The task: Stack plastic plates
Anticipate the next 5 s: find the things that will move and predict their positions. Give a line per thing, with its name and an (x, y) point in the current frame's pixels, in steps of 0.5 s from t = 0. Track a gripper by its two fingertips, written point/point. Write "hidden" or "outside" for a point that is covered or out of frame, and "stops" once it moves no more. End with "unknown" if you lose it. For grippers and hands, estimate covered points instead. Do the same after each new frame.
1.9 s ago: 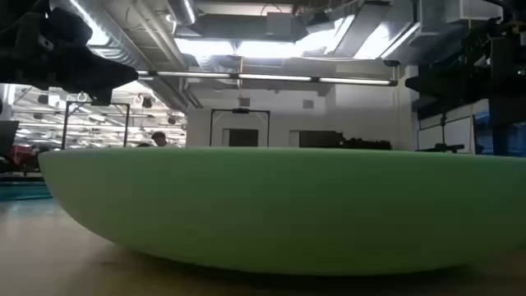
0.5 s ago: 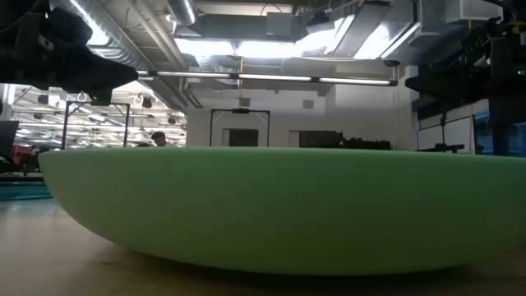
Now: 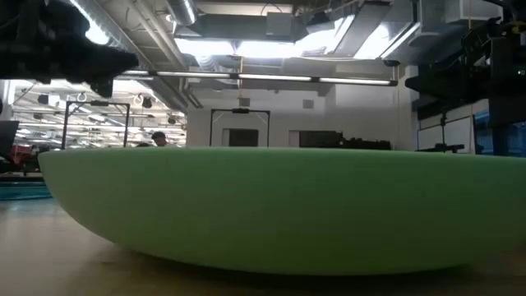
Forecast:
light green plate: (291, 209) (291, 209) (291, 209) (291, 209) (291, 209) (291, 209) (291, 209) (291, 209) (291, 209) (270, 206) (270, 206)
dark green plate: hidden hidden hidden hidden hidden hidden hidden hidden hidden (521, 206) (518, 157)
robot's left gripper: (137, 58)/(135, 55) (133, 25)/(130, 21) (145, 18)/(143, 14) outside outside outside outside outside outside stops
robot's right gripper: (402, 80)/(402, 80) (402, 79)/(402, 79) (402, 74)/(402, 75) (403, 43)/(403, 43) (436, 19)/(436, 20) (494, 19)/(492, 20) (524, 102)/(494, 117) (524, 173)/(483, 175) outside/(502, 185) (513, 186)/(511, 186) outside

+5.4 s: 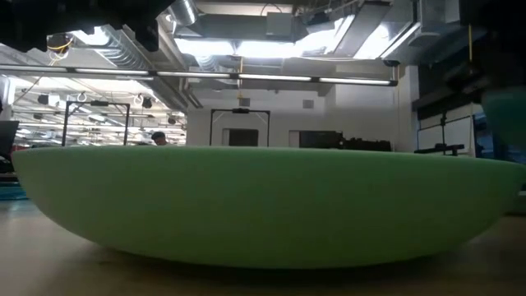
light green plate: (270, 206) (270, 206) (270, 206) (273, 206) (302, 208) (331, 210) stops
dark green plate: (516, 118) (485, 59) (408, 46) (318, 94) (323, 134) (344, 161) (338, 143) (334, 128) stops
robot's right gripper: outside (458, 74)/(458, 74) (359, 51)/(359, 51) (306, 78)/(306, 78) (302, 127)/(302, 127) (306, 130)/(304, 134) (358, 95)/(351, 102) (409, 123)/(404, 126) (410, 143)/(405, 144) (337, 141)/(340, 144) (313, 164)/(321, 168)

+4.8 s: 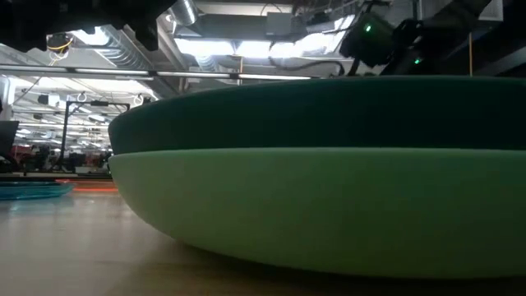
dark green plate: (334, 128) (334, 128) (335, 124) (337, 121) stops
robot's right gripper: (316, 154)/(323, 158) (305, 170)/(313, 174) (295, 182)/(302, 186) (300, 181)/(300, 181) (297, 154)/(297, 154) (306, 108)/(306, 108) (305, 83)/(305, 84) (301, 98)/(300, 98) (305, 137)/(305, 138) (309, 138)/(306, 145) (365, 130)/(362, 131)

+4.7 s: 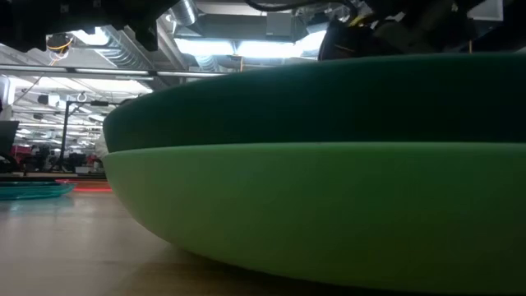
robot's right gripper: (325, 136)/(322, 140) (388, 130)/(385, 129) (453, 171)/(449, 166) (460, 180)/(454, 176) (476, 204)/(468, 197) (476, 203)/(475, 203) (448, 177)/(448, 177) (430, 127)/(430, 127) (492, 8)/(491, 8) outside (471, 38)/(458, 42)

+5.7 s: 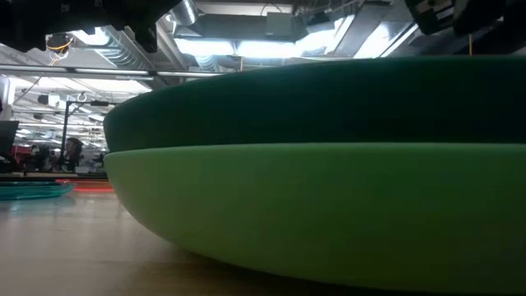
robot's left gripper: outside outside outside outside (189, 1)/outside stops
robot's right gripper: outside/(458, 16) (440, 71)/(415, 71) (407, 131)/(398, 127) (404, 154)/(400, 147) (395, 169)/(394, 164) (385, 187)/(385, 181) (380, 192)/(380, 189) (374, 189)/(374, 189) (349, 167)/(349, 167) (346, 110)/(346, 110) (413, 36)/(413, 36)

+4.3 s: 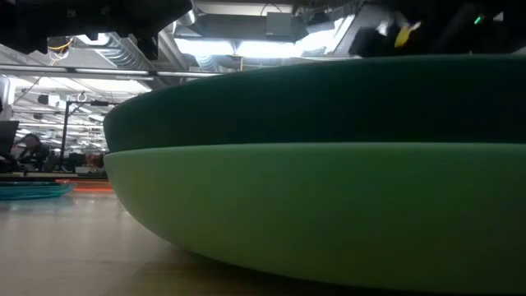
robot's left gripper: (190, 4)/(189, 0) (190, 4)/outside (190, 3)/outside (190, 5)/(188, 0) (190, 0)/outside (201, 12)/outside (242, 9)/outside (228, 35)/(224, 19) (116, 87)/(99, 63) outside outside
robot's right gripper: (339, 133)/(339, 133) (376, 58)/(376, 58) (429, 62)/(429, 62) (423, 109)/(418, 110) (393, 58)/(357, 68) (394, 61)/(358, 71) (407, 39)/(364, 54) (407, 42)/(365, 56) (393, 36)/(356, 51) (392, 36)/(355, 51) (388, 40)/(353, 54)

